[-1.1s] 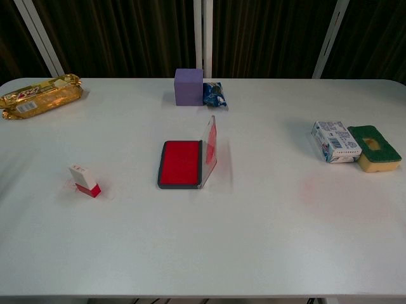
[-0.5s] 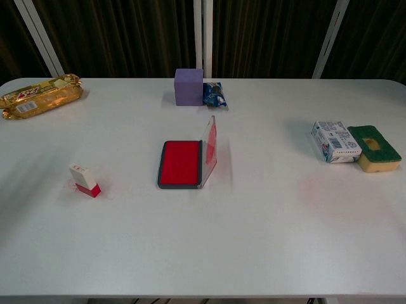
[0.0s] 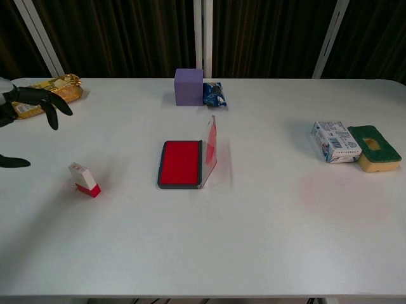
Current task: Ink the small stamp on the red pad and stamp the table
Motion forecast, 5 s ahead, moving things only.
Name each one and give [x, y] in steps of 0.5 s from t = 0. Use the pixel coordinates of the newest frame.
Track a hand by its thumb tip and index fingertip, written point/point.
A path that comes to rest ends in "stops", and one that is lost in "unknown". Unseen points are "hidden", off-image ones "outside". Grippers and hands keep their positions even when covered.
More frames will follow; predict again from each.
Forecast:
small white and red stamp: [84, 180] [84, 180] [84, 180] [84, 180] [84, 179] [85, 178] [92, 161] [129, 146] [182, 141] [183, 152] [182, 148]
robot hand: [30, 164]/[56, 129] [63, 180]/[90, 149] [77, 186]/[96, 165] [84, 185]/[96, 173] [84, 184]/[91, 175] [85, 184]/[90, 175] [94, 165]/[97, 155] [132, 151]/[134, 141] [187, 146]/[189, 137] [188, 157]/[190, 146] [187, 154]/[188, 144]

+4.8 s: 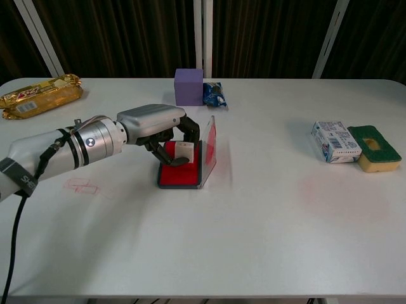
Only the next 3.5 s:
small white and red stamp: [184, 154] [179, 139] [93, 148] [73, 166] [73, 175] [74, 179] stops
robot hand: [189, 160]/[191, 149] [183, 146]/[185, 136] [97, 153]/[99, 142] [77, 170]/[79, 160] [76, 179]/[79, 170] [77, 184]/[80, 174] [75, 182]/[84, 171] [73, 180]/[86, 168]

